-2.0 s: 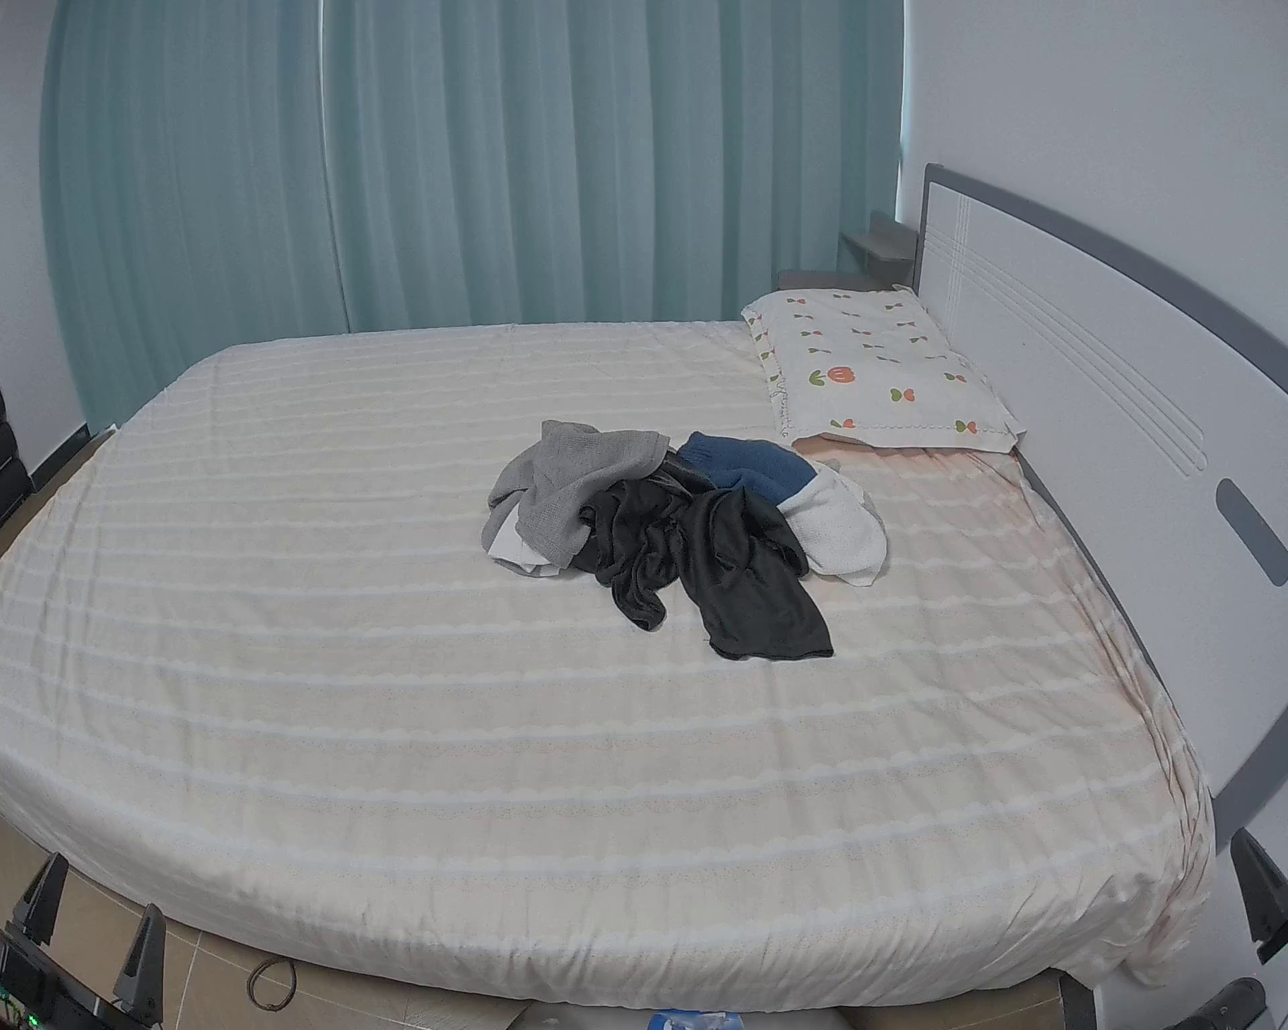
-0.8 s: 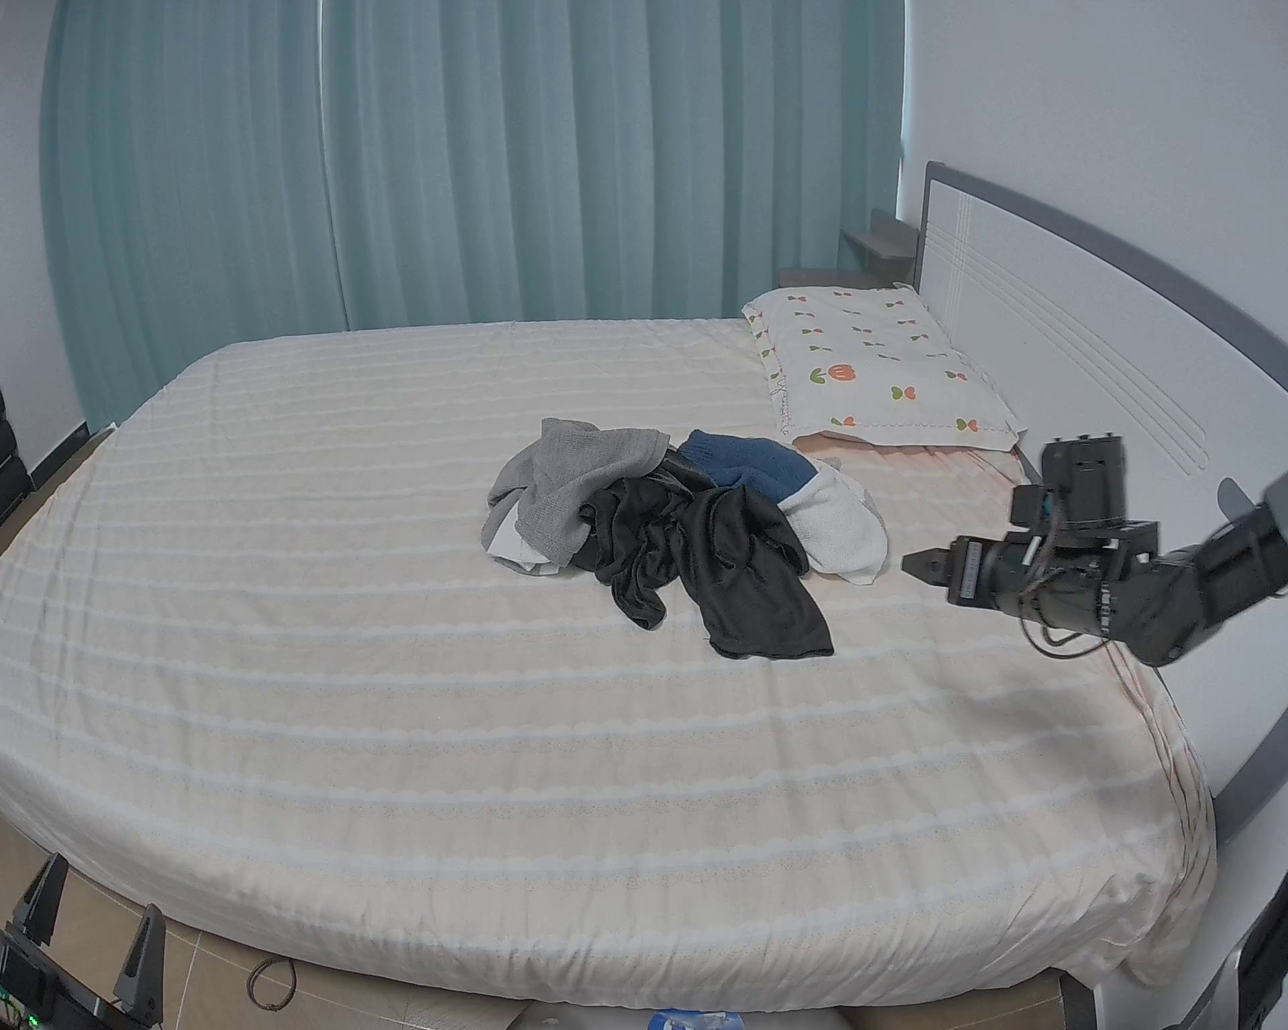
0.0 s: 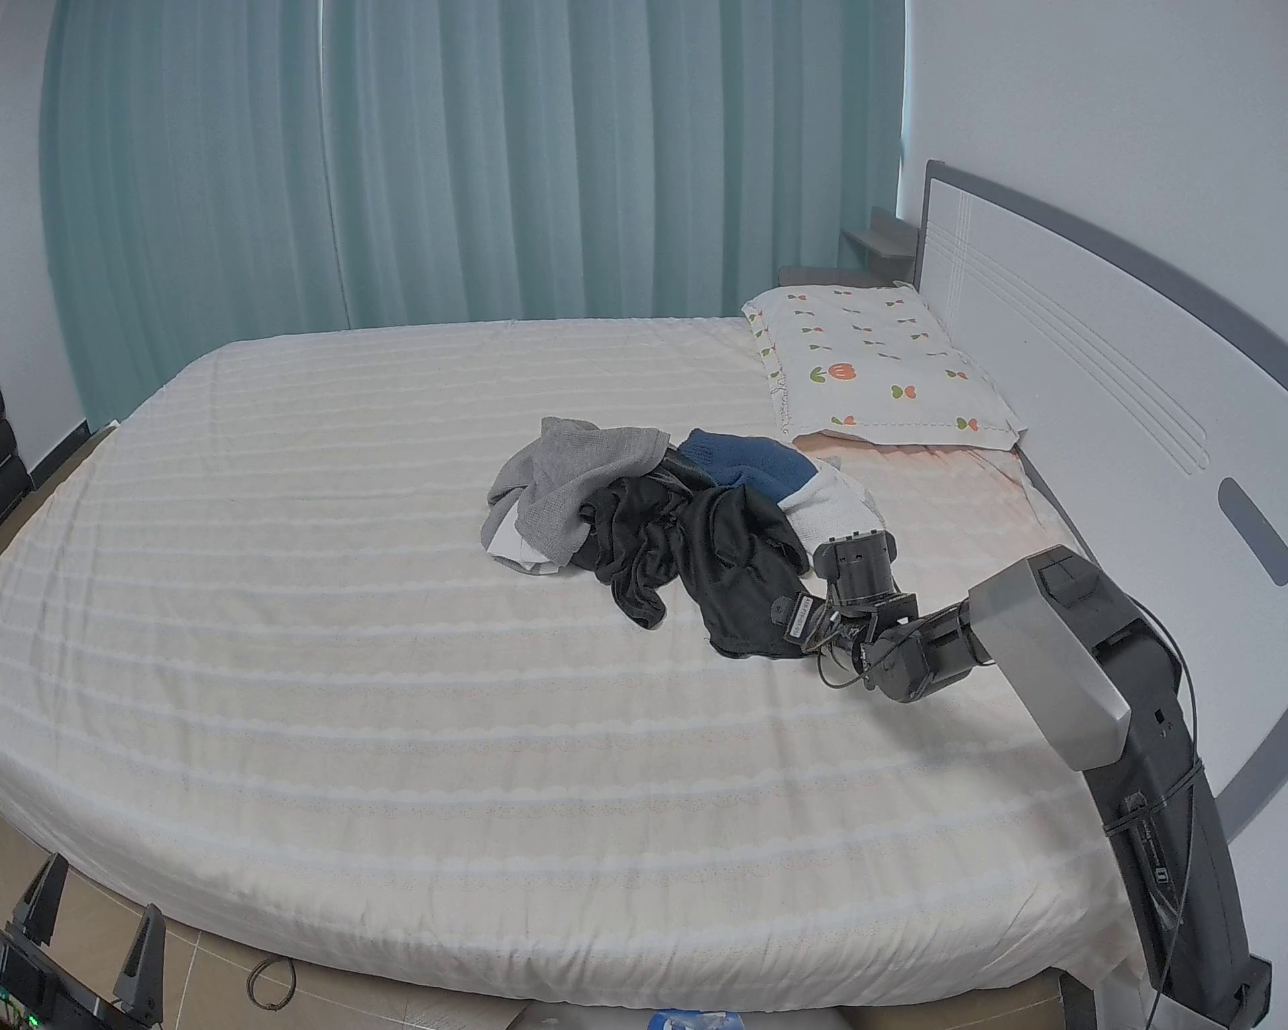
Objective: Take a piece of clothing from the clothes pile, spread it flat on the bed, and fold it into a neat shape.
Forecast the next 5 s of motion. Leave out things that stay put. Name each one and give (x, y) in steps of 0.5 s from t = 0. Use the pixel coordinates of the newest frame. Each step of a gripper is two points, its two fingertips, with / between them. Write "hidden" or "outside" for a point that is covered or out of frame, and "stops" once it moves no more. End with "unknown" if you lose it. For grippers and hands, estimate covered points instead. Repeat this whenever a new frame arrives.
black T-shirt: (704, 559) (704, 559) (706, 559) (721, 566) (755, 573) (792, 579) (830, 586) (841, 563) (845, 533) (849, 503) (857, 511)
robot's left gripper: (65, 859)/(155, 909) (65, 859)/(155, 909) (65, 859)/(155, 909) (65, 859)/(155, 909) (64, 858)/(156, 910) (2, 794)/(76, 841) (110, 711)/(199, 759) (343, 685)/(451, 702) (596, 691)/(712, 690) (641, 671)/(750, 654) (598, 658)/(692, 634)
robot's right gripper: (782, 598)/(854, 624) (782, 615)/(825, 630) (807, 632)/(812, 634) (825, 626)/(830, 629) (912, 545)/(916, 549) (1000, 428)/(1002, 433) (999, 412)/(1001, 418) (1013, 295)/(1015, 302) (952, 230)/(955, 237) (932, 166)/(935, 174) (978, 154)/(980, 162)

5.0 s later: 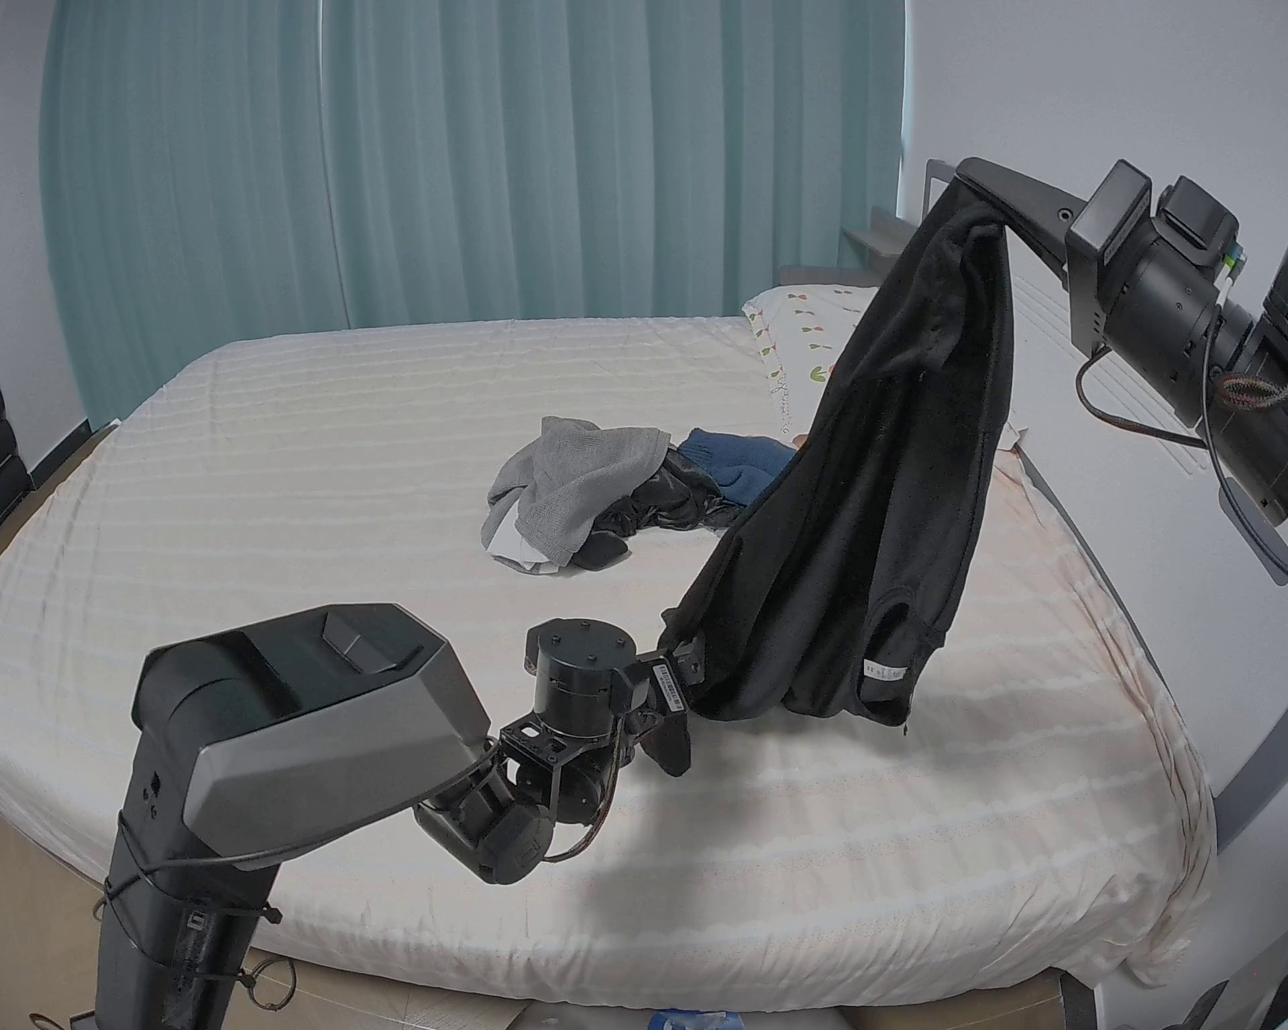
black T-shirt: (857, 511) (865, 543) (852, 575) (803, 546) (746, 637) (718, 666) (714, 660) (731, 652) (747, 649) (757, 646) (762, 647)
robot's left gripper: (598, 658)/(692, 634) (637, 665)/(660, 659) (622, 626)/(628, 623) (539, 410)/(546, 405) (533, 526)/(539, 521) (544, 630)/(549, 625) (529, 632)/(533, 627) (509, 610)/(513, 604) (500, 608)/(504, 603) (495, 599)/(500, 593) (488, 590)/(493, 585)
robot's right gripper: (978, 154)/(980, 162) (986, 208)/(988, 215) (951, 260)/(954, 266) (969, 157)/(972, 163) (915, 412)/(919, 416) (888, 512)/(892, 516) (889, 513)/(893, 517) (902, 482)/(905, 487) (897, 475)/(900, 480) (906, 453)/(909, 458) (906, 453)/(909, 458)

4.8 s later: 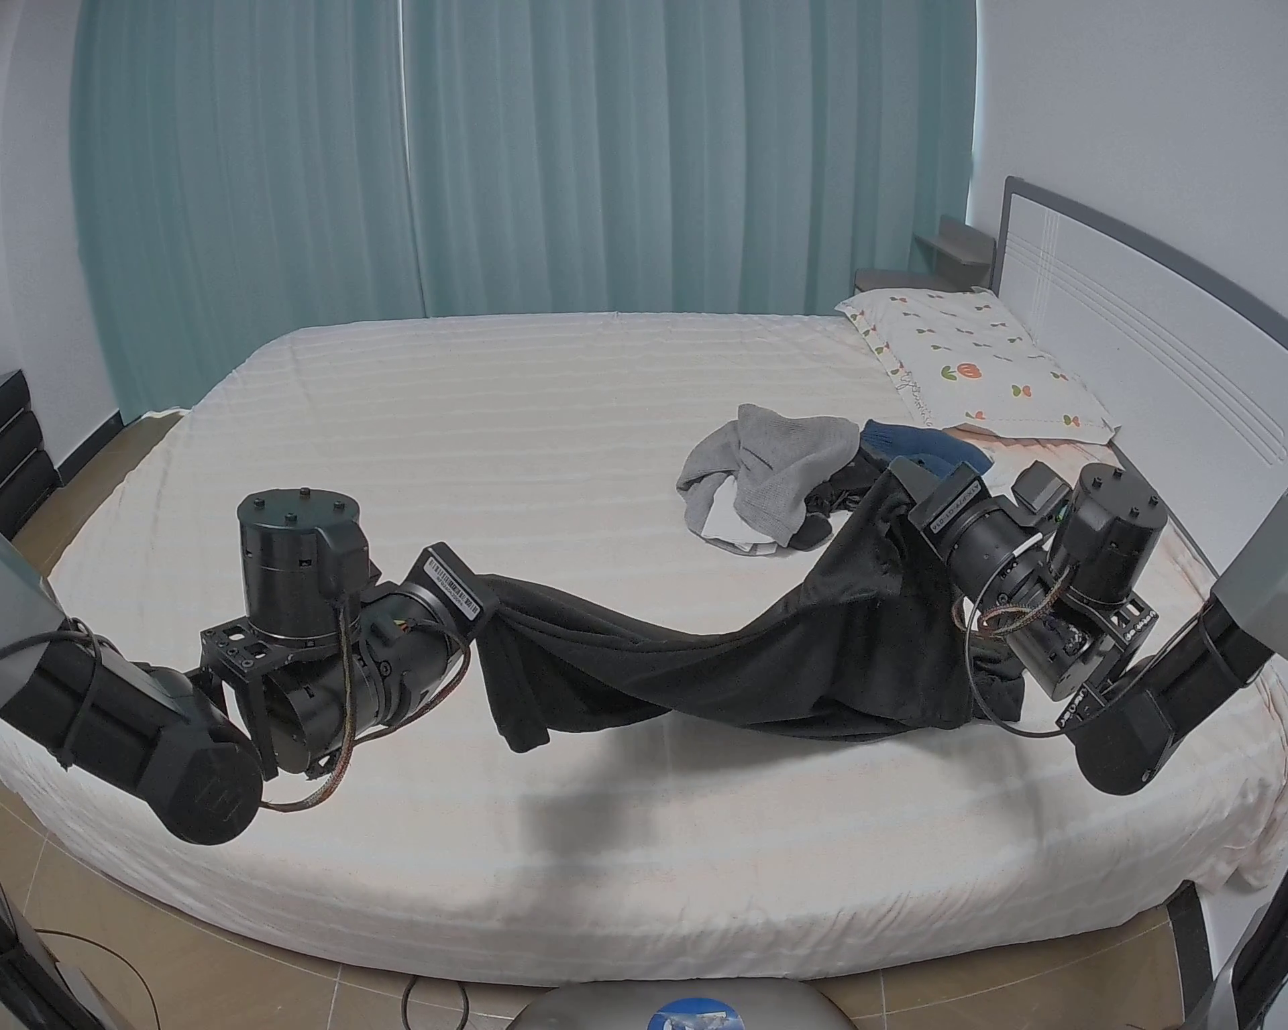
black T-shirt: (761, 646) (763, 648) (765, 650) (761, 650) (763, 660) (761, 659) (747, 593) (730, 527) (717, 593) (703, 675) (680, 742)
robot's left gripper: (493, 594)/(498, 589) (486, 589)/(490, 583) (479, 586)/(484, 580) (474, 581)/(478, 575) (476, 583)/(481, 577) (492, 604)/(497, 599) (432, 529)/(437, 522) (355, 394)/(360, 386) (438, 431)/(442, 425) (495, 494)/(499, 489) (483, 588)/(536, 520)
robot's right gripper: (904, 455)/(907, 460) (905, 449)/(908, 454) (905, 449)/(908, 454) (904, 449)/(908, 453) (899, 450)/(903, 455) (949, 471)/(952, 476) (1095, 318)/(1096, 325) (1130, 131)/(1132, 140) (1005, 221)/(1008, 227) (919, 345)/(923, 349) (845, 463)/(889, 498)

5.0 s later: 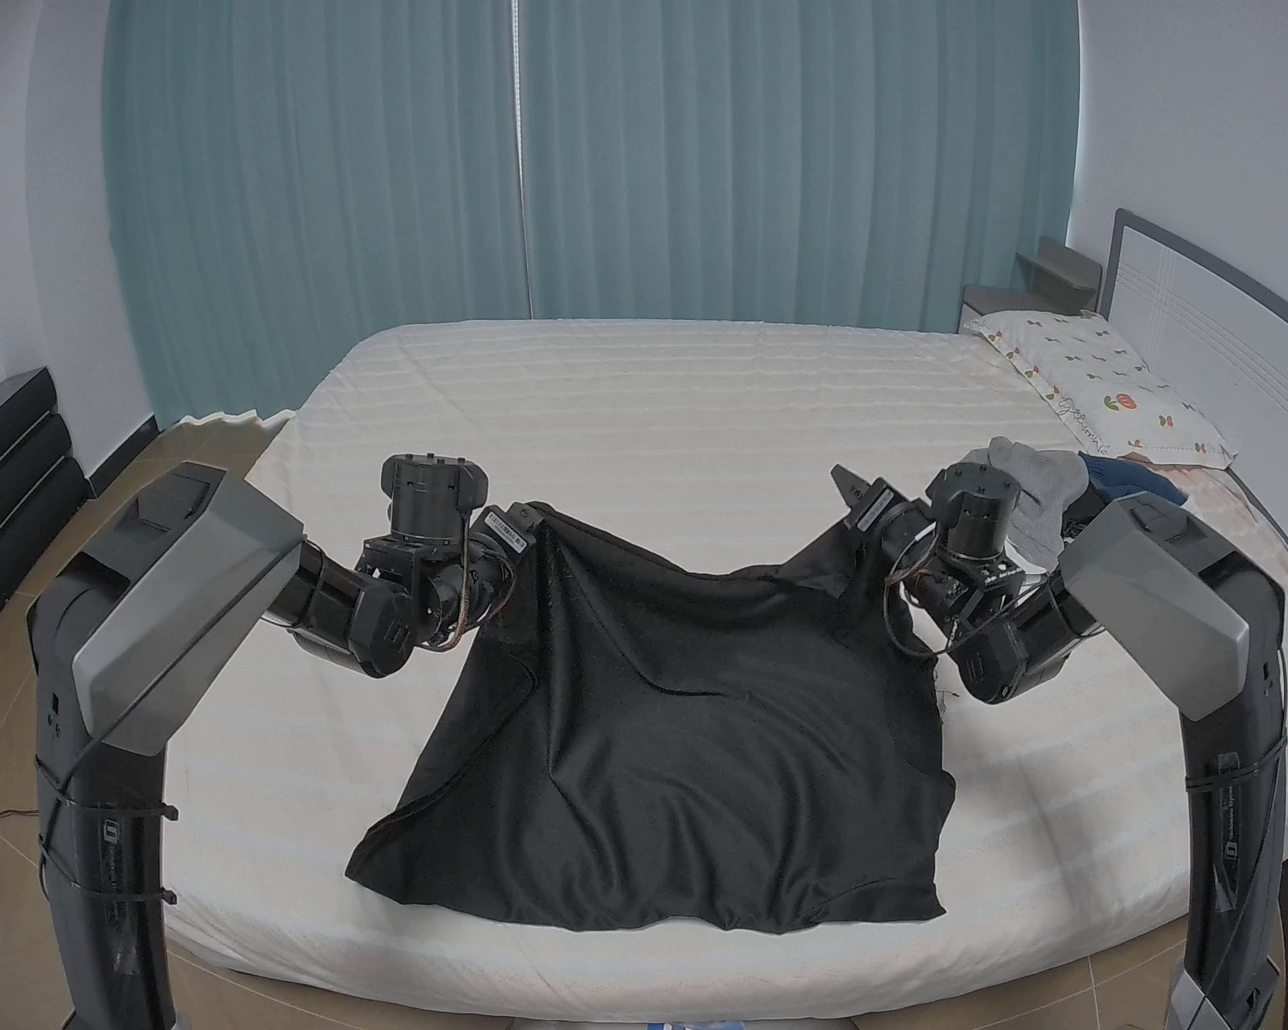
black T-shirt: (680, 742) (676, 752) (674, 756) (674, 756) (672, 734) (663, 715) (647, 709) (618, 706) (618, 706) (618, 706) (626, 676)
robot's left gripper: (483, 588)/(536, 520) (430, 669)/(486, 610) (444, 657)/(490, 584) (403, 705)/(449, 630) (406, 772)/(458, 696) (411, 806)/(459, 727) (400, 814)/(451, 738) (330, 816)/(405, 769) (294, 809)/(363, 760) stops
robot's right gripper: (845, 463)/(889, 498) (885, 522)/(941, 566) (895, 558)/(951, 601) (915, 615)/(965, 668) (916, 700)/(962, 756) (907, 734)/(952, 790) (901, 744)/(947, 799) (871, 772)/(924, 820) (830, 765)/(889, 802) (810, 754)/(870, 790) (809, 754)/(870, 790)

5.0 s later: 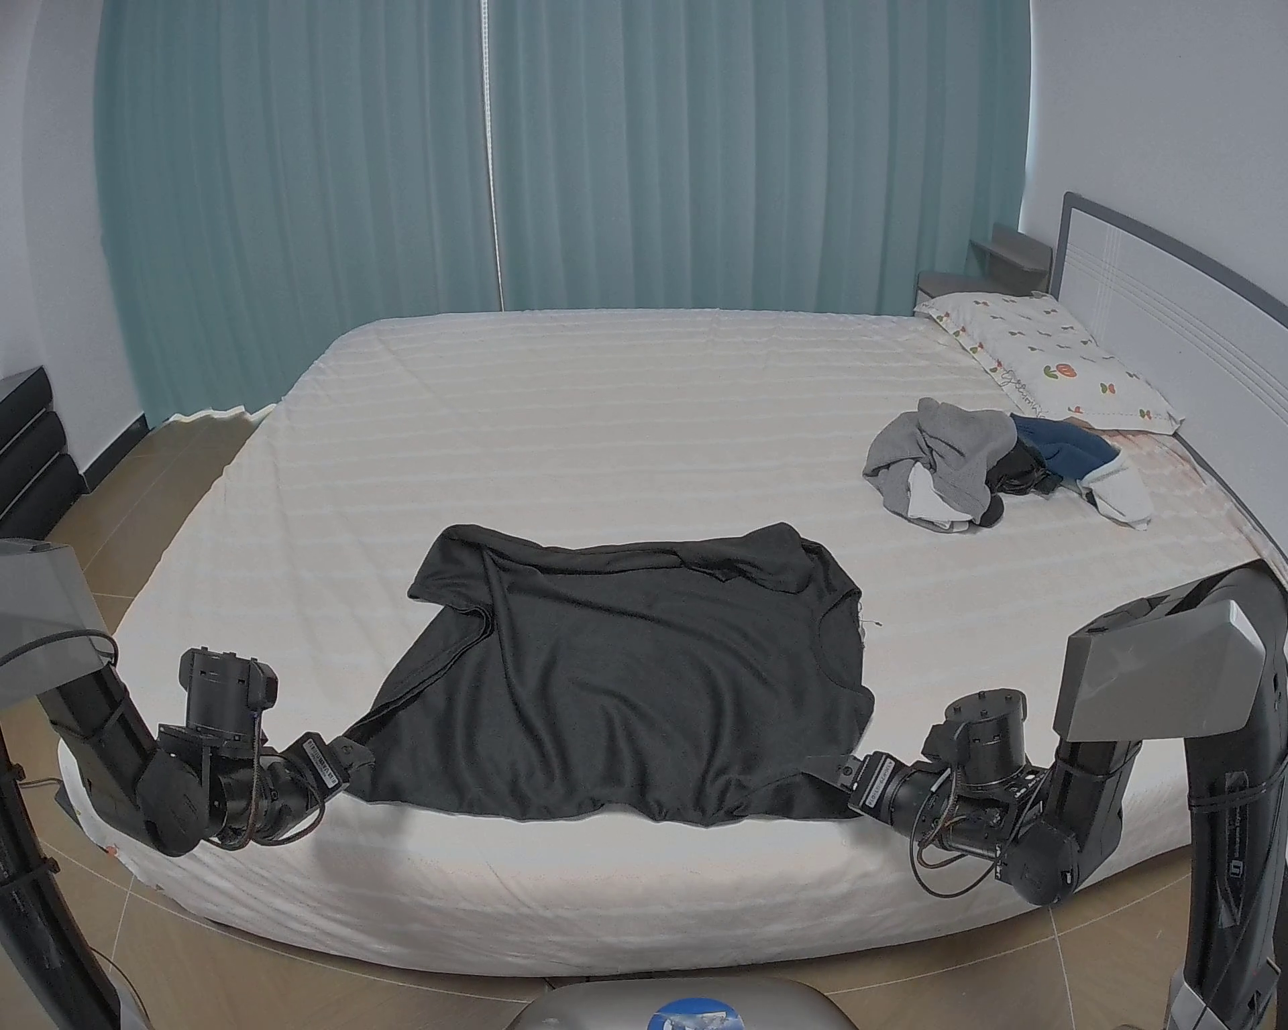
black T-shirt: (626, 676) (631, 673) (637, 669) (642, 666) (646, 664) (649, 665) (658, 669) (667, 672) stops
robot's left gripper: (300, 810)/(367, 759) (316, 796)/(373, 736) (320, 797)/(373, 734) (327, 807)/(381, 745) (353, 798)/(407, 735) (360, 786)/(410, 718) (347, 785)/(392, 714) (352, 791)/(399, 720) (385, 779)/(443, 715) (404, 796)/(464, 736) (407, 794)/(470, 738)
robot's right gripper: (809, 754)/(870, 790) (805, 719)/(867, 753) (844, 723)/(849, 726) (906, 672)/(909, 674) (909, 636)/(913, 639) (919, 650)/(922, 652) (928, 650)/(930, 654) (923, 658)/(928, 663) (936, 640)/(974, 691) (942, 647)/(980, 698) (935, 659)/(974, 709)

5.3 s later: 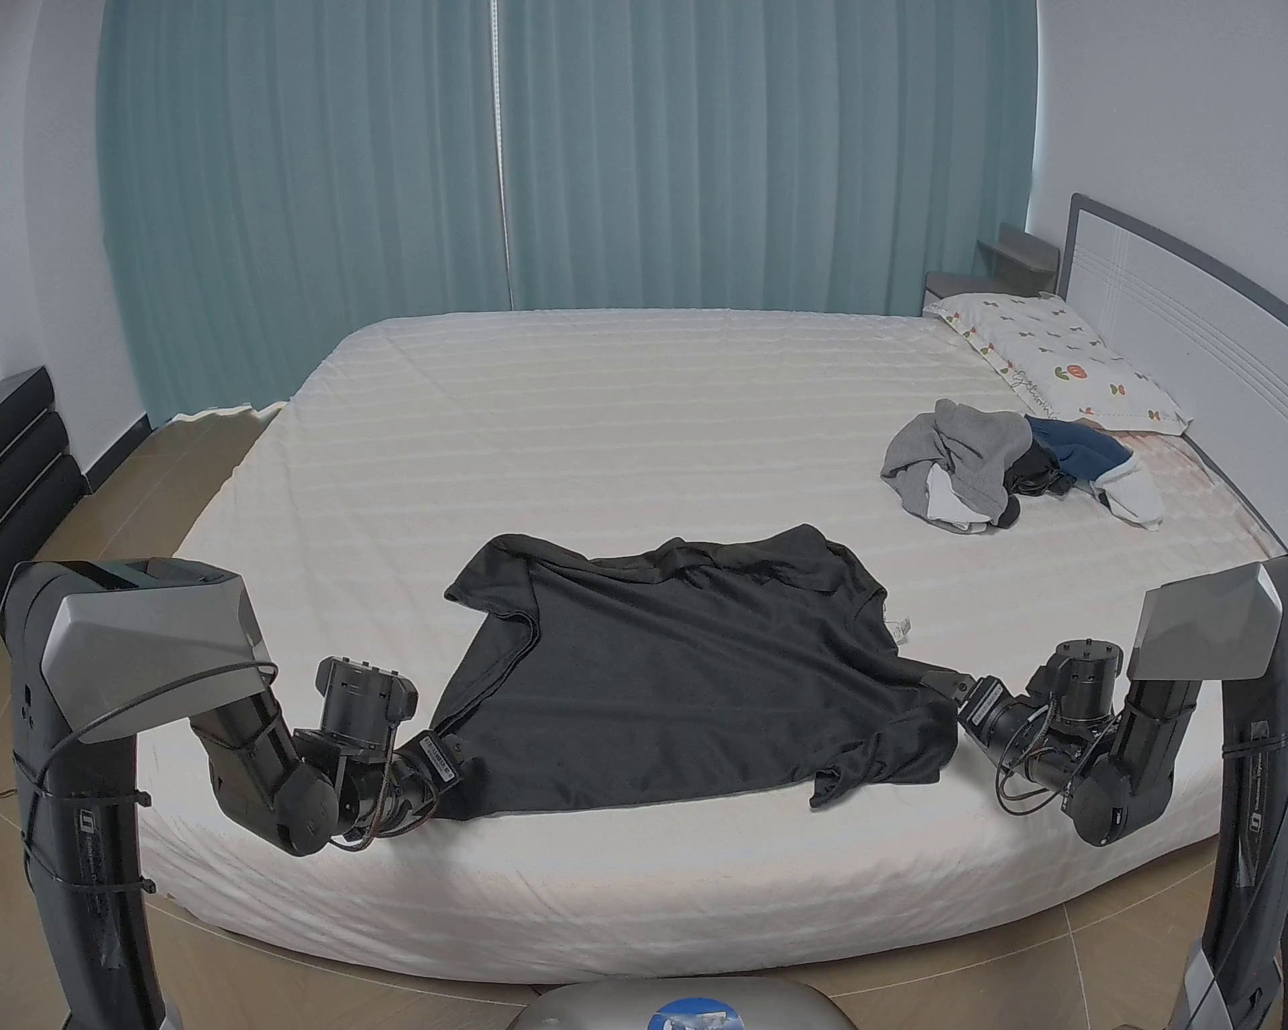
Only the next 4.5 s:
black T-shirt: (674, 674) (676, 666) (678, 659) (674, 647) (664, 630) stops
robot's left gripper: (404, 798)/(469, 753) (420, 755)/(423, 751) (396, 730)/(399, 725) (379, 732)/(382, 728) stops
robot's right gripper: (931, 670)/(972, 720) (921, 690)/(967, 734) (926, 688)/(929, 691) (911, 611)/(914, 614) (878, 551)/(881, 553) (854, 565)/(860, 569) (871, 553)/(923, 593) (853, 614)/(906, 655) (826, 643)/(881, 680) (859, 669)/(863, 672)

